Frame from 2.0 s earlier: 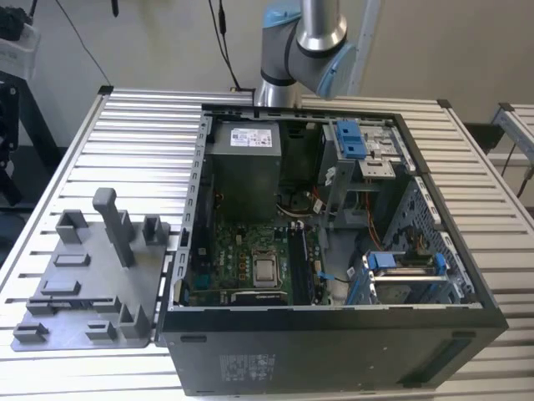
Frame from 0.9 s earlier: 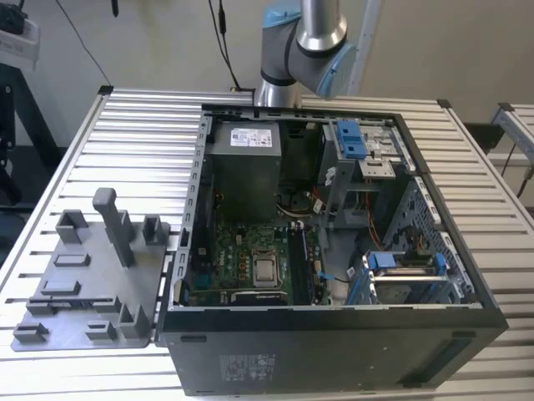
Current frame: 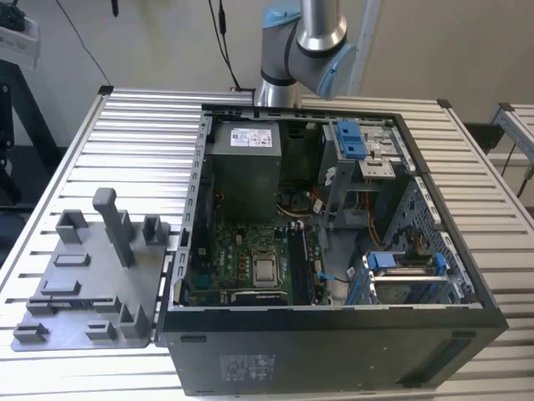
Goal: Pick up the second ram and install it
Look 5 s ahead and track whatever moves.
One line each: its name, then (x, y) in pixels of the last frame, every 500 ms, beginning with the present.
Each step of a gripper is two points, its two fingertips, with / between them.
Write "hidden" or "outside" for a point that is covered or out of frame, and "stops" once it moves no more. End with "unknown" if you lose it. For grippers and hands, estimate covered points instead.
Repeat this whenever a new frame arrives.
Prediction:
gripper: (18, 200)/(11, 210) (18, 200)/(11, 210) (18, 200)/(11, 210) (19, 198)/(10, 211) (22, 194)/(9, 213) (27, 188)/(7, 218) (28, 187)/(7, 219) (28, 188)/(8, 220) (29, 188)/(8, 220) (30, 190)/(9, 222) (32, 194)/(12, 225)

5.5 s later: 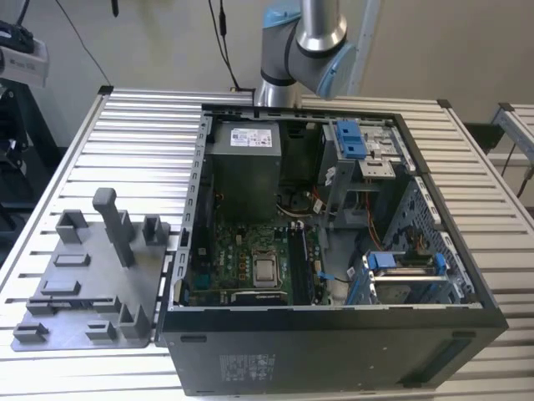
gripper: (34, 197)/(14, 229) (36, 201)/(17, 233) (38, 205)/(19, 237) (41, 209)/(23, 241) (43, 213)/(25, 245) (45, 216)/(28, 248) (47, 220)/(30, 252) (49, 224)/(33, 255) (51, 228)/(35, 259) (53, 231)/(37, 263) (55, 235)/(39, 266)

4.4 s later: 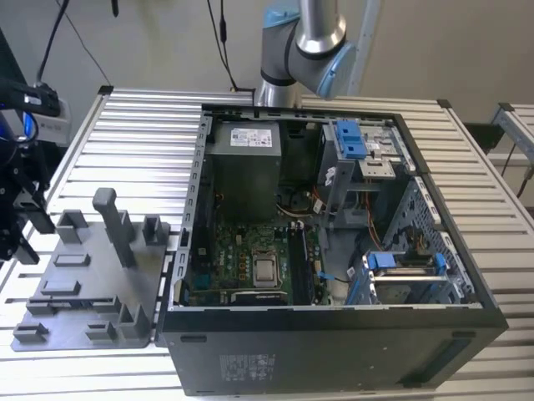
gripper: (53, 231)/(37, 262) (55, 234)/(39, 266) (57, 238)/(41, 269) (59, 242)/(43, 273) (61, 245)/(46, 276) (63, 248)/(48, 279) (64, 252)/(50, 282) (66, 255)/(53, 286) (68, 258)/(55, 289) (70, 262)/(57, 292) (72, 266)/(59, 295)

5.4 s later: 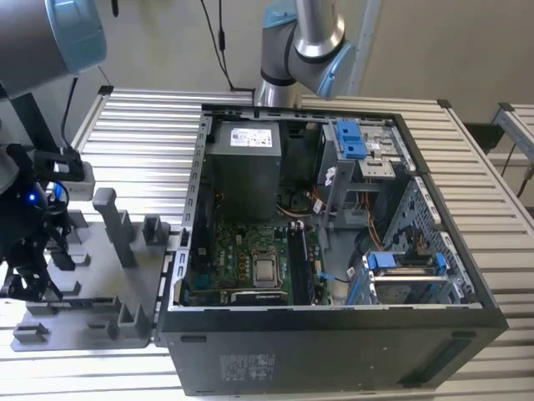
gripper: (73, 268)/(61, 297) (75, 271)/(63, 300) (77, 275)/(65, 304) (79, 278)/(68, 307) (80, 281)/(70, 310) (82, 284)/(71, 312) (83, 286)/(72, 314) (84, 287)/(73, 315) (84, 287)/(73, 316) (83, 290)/(75, 312) (82, 294)/(76, 309)

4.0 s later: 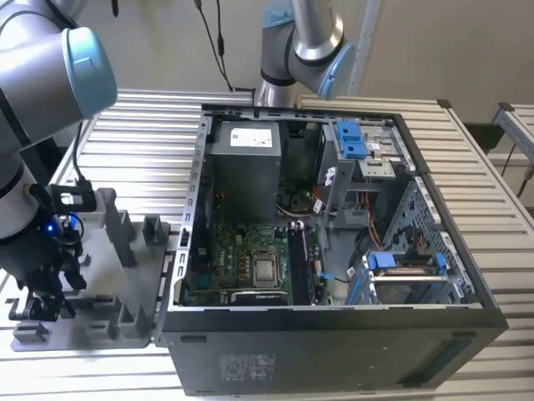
RAM stick: (73, 303) (73, 303) (73, 302) (73, 302) (73, 302) (73, 302) (71, 300) (70, 297) (68, 294) (67, 291) (65, 289)
gripper: (84, 287)/(73, 316) (83, 290)/(75, 312) (82, 294)/(76, 309) (81, 297)/(77, 306) (80, 299)/(78, 303) (80, 299)/(78, 303) (79, 297)/(77, 301) (77, 294)/(76, 299) (75, 292)/(74, 296) (74, 289)/(72, 293) (72, 286)/(70, 290)

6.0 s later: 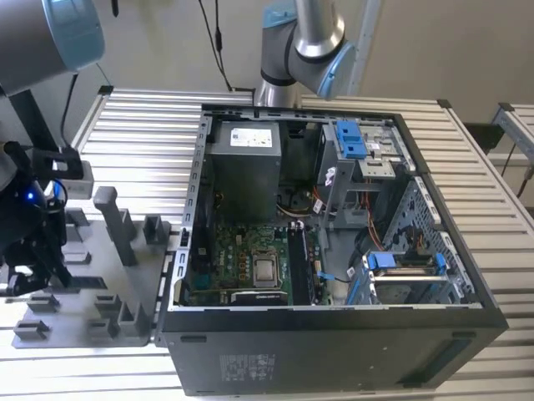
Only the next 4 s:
RAM stick: (61, 283) (59, 280) (58, 277) (56, 275) (55, 272) (53, 269) (51, 265) (48, 261) (46, 257)
gripper: (68, 281)/(67, 285) (67, 277)/(65, 282) (65, 275)/(64, 279) (64, 272)/(62, 277) (63, 270)/(61, 274) (60, 267)/(59, 271) (58, 263)/(56, 267) (55, 259)/(53, 263) (53, 255)/(51, 259)

